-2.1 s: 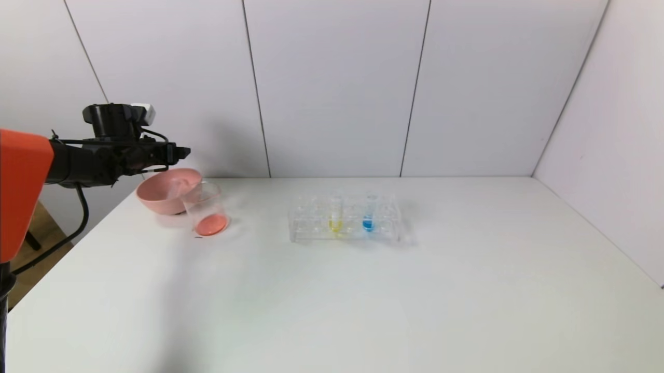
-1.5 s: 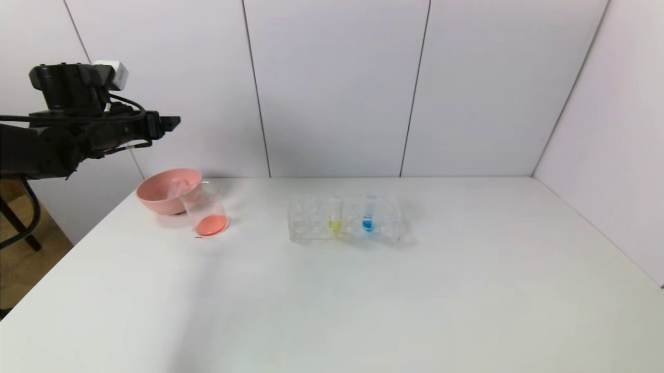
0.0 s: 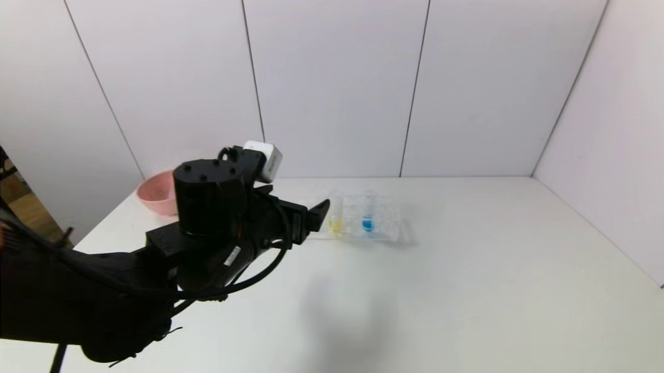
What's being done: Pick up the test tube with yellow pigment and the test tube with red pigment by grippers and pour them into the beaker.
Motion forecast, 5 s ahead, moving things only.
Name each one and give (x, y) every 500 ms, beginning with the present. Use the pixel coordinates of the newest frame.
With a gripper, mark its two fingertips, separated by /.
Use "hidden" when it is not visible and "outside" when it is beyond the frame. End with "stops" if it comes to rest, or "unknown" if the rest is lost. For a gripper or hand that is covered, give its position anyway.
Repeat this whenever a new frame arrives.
test tube with yellow pigment: (335, 214) (335, 214) (335, 214) (335, 214) (334, 214) (334, 214) (333, 209) (332, 204) (332, 193) (331, 181) (320, 164)
robot's left gripper: (270, 188)/(321, 200) (305, 203)/(350, 215) (310, 200)/(352, 209) (310, 197)/(352, 204) (312, 199)/(351, 207) (325, 201)/(339, 204) (325, 197)/(335, 199) (325, 191)/(335, 192) (326, 180)/(336, 182) (332, 170)/(342, 172) (324, 154)/(335, 156)

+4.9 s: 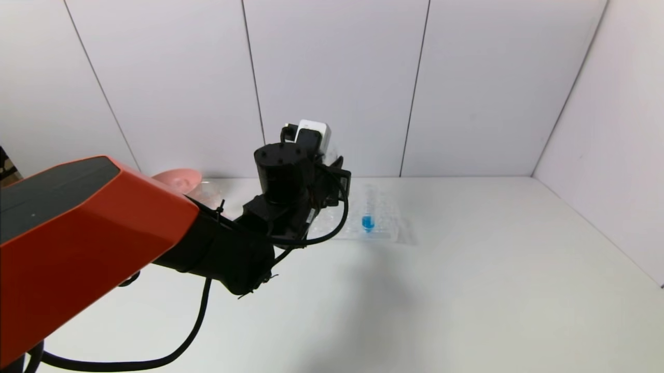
test tube with yellow pigment: (331, 172) (289, 141) (240, 126) (189, 115) (172, 122) (171, 137) (170, 151) (169, 150) (166, 153) (144, 150) (139, 152)
robot's left gripper: (328, 158)/(339, 161) (292, 128)/(304, 130) (234, 101)/(246, 103) (184, 97)/(195, 99) (151, 112)/(162, 114) (149, 125)/(160, 127) (168, 140)/(176, 143) (169, 139)/(177, 142) (168, 143)/(176, 147) (147, 143)/(153, 150) (145, 142)/(149, 150)

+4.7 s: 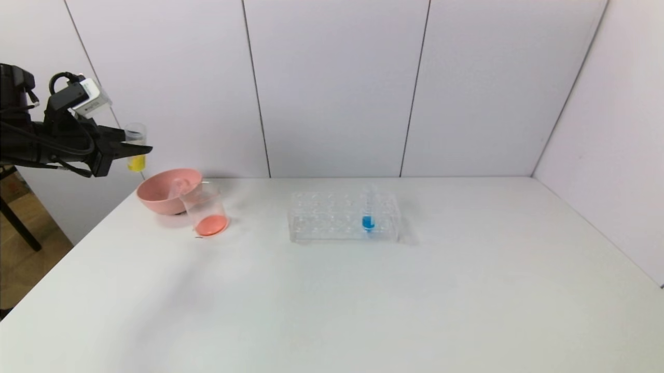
test tube with yellow pigment: (136, 148) (144, 155) (152, 162) (153, 165) (152, 167) (156, 168) (159, 168) (161, 169) (163, 169) (168, 171) (172, 173)
robot's left gripper: (141, 140)/(146, 147) (150, 145)/(154, 153) (157, 156)/(159, 165) (164, 160)/(165, 169) (159, 162)/(160, 171) (163, 163)/(163, 173) (165, 164)/(166, 173) (168, 164)/(168, 174) (169, 167)/(168, 176) (174, 169)/(173, 179) (173, 170)/(172, 180)

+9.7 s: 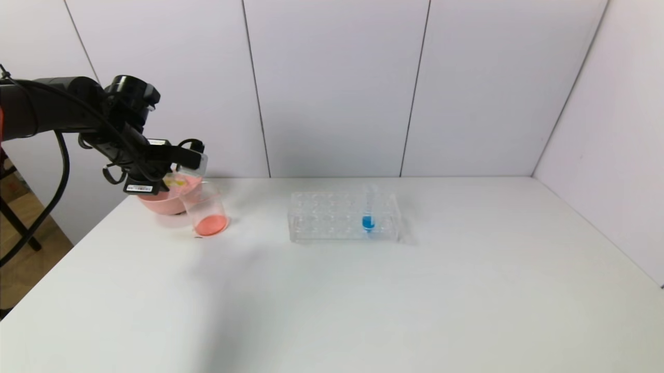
test tube with yellow pigment: (174, 179) (177, 180) (178, 181) (179, 181) (180, 181) (181, 181) (182, 181) (183, 181) (181, 178) (177, 174) (167, 164)
robot's left gripper: (168, 177)/(166, 187) (169, 178)/(167, 187) (169, 178)/(166, 187) (167, 177)/(165, 187) (167, 176)/(164, 186) (166, 176)/(164, 185) (164, 175)/(161, 185) (165, 175)/(162, 184) (165, 172)/(163, 182) (171, 166)/(174, 176) (171, 151)/(180, 157)

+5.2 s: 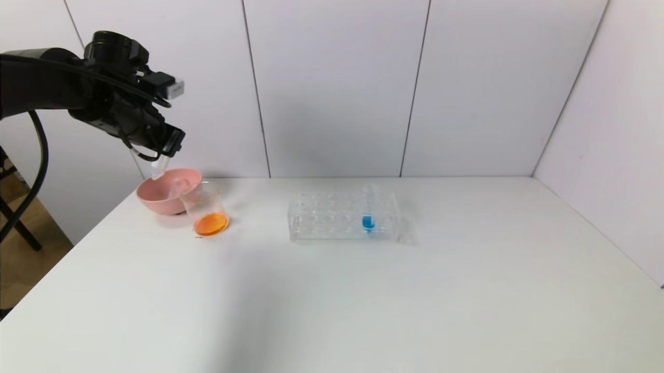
test tube with yellow pigment: (162, 157) (149, 128) (148, 120) (153, 134) (156, 150) (162, 167) (163, 171) (162, 172) (162, 173) (162, 180) (164, 185)
robot's left gripper: (165, 141)/(175, 145) (145, 113)/(157, 115) (137, 104)/(149, 104) (141, 120)/(152, 121) (144, 141)/(155, 141) (152, 158)/(163, 158) stops

